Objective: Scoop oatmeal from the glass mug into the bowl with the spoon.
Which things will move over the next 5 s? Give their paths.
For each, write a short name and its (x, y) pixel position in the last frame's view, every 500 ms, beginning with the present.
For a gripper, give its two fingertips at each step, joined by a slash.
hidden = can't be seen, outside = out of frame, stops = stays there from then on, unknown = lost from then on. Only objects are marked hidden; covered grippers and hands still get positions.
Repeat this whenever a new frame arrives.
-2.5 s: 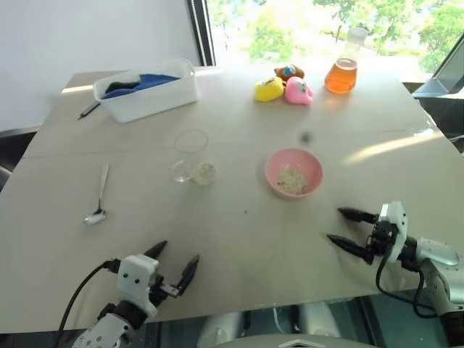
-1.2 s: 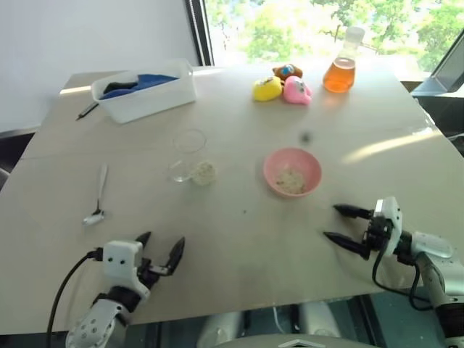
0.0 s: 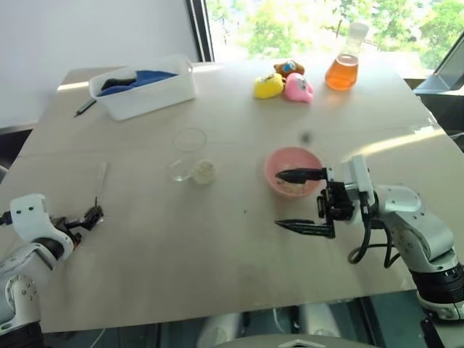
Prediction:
metal spoon: (99, 198) (97, 198) (99, 200) (102, 220) (174, 249) (220, 220) (222, 218) (224, 218) (221, 216) (226, 200) (235, 174)
left gripper: (66, 217)/(99, 207) (80, 200)/(115, 196) (100, 198)/(103, 200) (103, 220)/(107, 221) (174, 245)/(178, 248) (220, 217)/(223, 220) (221, 215)/(225, 218) (224, 214)/(228, 217) (213, 203)/(228, 214) (147, 184)/(178, 192) (136, 176)/(169, 182)
right gripper: (276, 175)/(275, 222) (276, 170)/(274, 216) (276, 167)/(273, 212) (276, 167)/(273, 210) (271, 184)/(262, 212) (228, 194)/(222, 196) (226, 187)/(223, 190) (227, 185)/(225, 188) (229, 181)/(227, 184) (239, 163)/(237, 165) (250, 139)/(248, 141)

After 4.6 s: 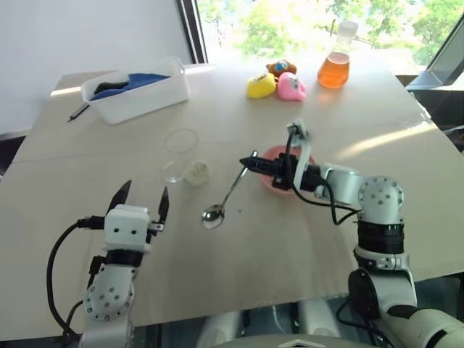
metal spoon: (227, 196) (237, 169) (244, 149) (233, 132) (223, 116) (215, 109) (217, 138) (217, 154) (230, 142) (244, 130) (256, 120)
glass mug: (185, 157) (184, 157) (182, 157) (187, 158) (193, 159) (199, 159) (205, 157) (209, 159) (216, 158) (222, 158) (228, 157)
left gripper: (131, 180)/(166, 186) (137, 174)/(170, 181) (145, 165)/(175, 173) (154, 160)/(175, 166) (163, 155)/(175, 159) (172, 150)/(177, 152) (178, 146)/(182, 148) (183, 145)/(187, 147) (189, 143)/(194, 145) (196, 141)/(200, 144) (202, 139)/(206, 141)
right gripper: (241, 159)/(239, 161) (253, 134)/(250, 136) (262, 115)/(260, 117) (252, 95)/(250, 98) (242, 75)/(240, 78) (231, 67)/(229, 70) (220, 108)/(218, 111) (218, 128)/(215, 130) (238, 114)/(236, 117) (258, 100)/(256, 103) (276, 88)/(273, 91)

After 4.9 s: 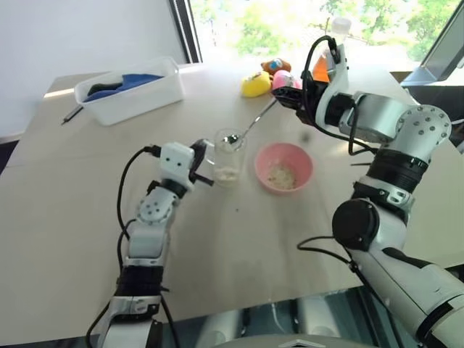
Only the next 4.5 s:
metal spoon: (254, 121) (266, 116) (278, 110) (295, 119) (304, 144) (301, 130) (276, 114) (249, 111) (244, 137) (241, 157)
left gripper: (201, 140)/(205, 142) (203, 139)/(207, 141) (204, 139)/(209, 141) (205, 138)/(210, 141) (205, 139)/(210, 141) (207, 140)/(212, 142) (208, 141)/(213, 143) (206, 143)/(213, 147) (204, 146)/(215, 154) (202, 148)/(220, 162)
right gripper: (274, 89)/(272, 92) (289, 84)/(287, 87) (306, 78)/(304, 80) (323, 88)/(320, 91) (318, 112)/(316, 115) (304, 101)/(301, 104) (287, 77)/(284, 80) (265, 57)/(262, 61) (258, 65)/(254, 69) (254, 70)/(250, 73)

